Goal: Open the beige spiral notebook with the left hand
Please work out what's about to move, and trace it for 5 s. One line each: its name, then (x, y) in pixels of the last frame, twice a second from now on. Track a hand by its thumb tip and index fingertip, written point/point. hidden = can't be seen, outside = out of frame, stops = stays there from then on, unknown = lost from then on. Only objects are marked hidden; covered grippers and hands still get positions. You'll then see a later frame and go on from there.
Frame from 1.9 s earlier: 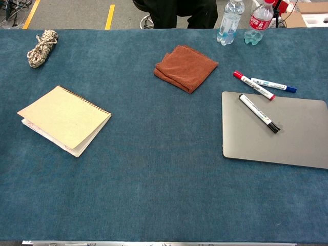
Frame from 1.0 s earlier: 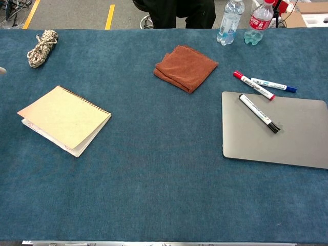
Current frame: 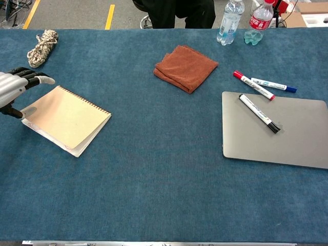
beige spiral notebook: (66, 120) (66, 120) (66, 120) (66, 121) (64, 125) (61, 131) stops
left robot hand: (36, 108)/(55, 83) (64, 109)/(80, 92) (92, 113)/(99, 97) (99, 119)/(101, 106) (100, 130)/(101, 117) (91, 145)/(96, 129) (57, 131)/(76, 111) (39, 136)/(61, 114) (38, 139)/(60, 117) (27, 141)/(49, 118) (27, 145)/(50, 122)

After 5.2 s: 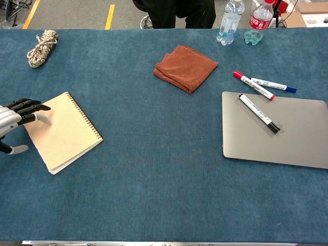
beige spiral notebook: (61, 132) (61, 132) (64, 131) (72, 127) (81, 123) (90, 118) (95, 113) (97, 110) (91, 110) (74, 113) (57, 116)
left robot hand: (28, 147)/(51, 124) (34, 148)/(56, 125) (42, 147)/(62, 127) (52, 144)/(68, 127) (65, 139)/(72, 129) (77, 132)/(79, 129) (85, 126)/(87, 122) (87, 117)/(91, 116) (76, 110)/(79, 110) (55, 103)/(59, 104) (47, 93)/(50, 96)

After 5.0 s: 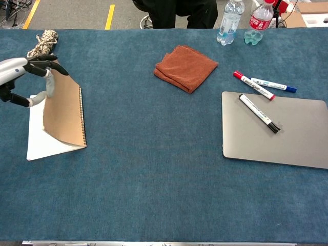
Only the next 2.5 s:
beige spiral notebook: (57, 116) (69, 118) (83, 120) (83, 124) stops
left robot hand: (47, 93)/(50, 96) (96, 100)/(99, 108) (123, 113)/(126, 121) (126, 123)/(137, 122) (97, 107)/(117, 86) (60, 87)/(79, 63)

